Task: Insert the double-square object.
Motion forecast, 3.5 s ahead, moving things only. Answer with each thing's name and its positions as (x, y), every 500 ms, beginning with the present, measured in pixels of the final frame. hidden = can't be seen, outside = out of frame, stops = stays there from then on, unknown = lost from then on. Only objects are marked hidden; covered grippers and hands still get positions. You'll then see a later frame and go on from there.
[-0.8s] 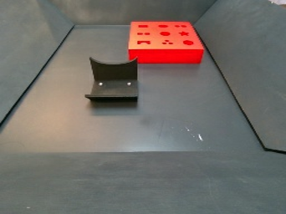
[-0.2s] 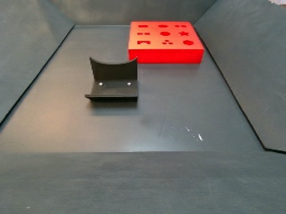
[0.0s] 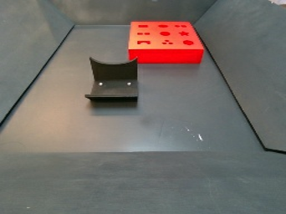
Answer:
blue-gray double-square peg: (155, 0) (157, 4) (152, 8) (148, 12) (145, 14) stops

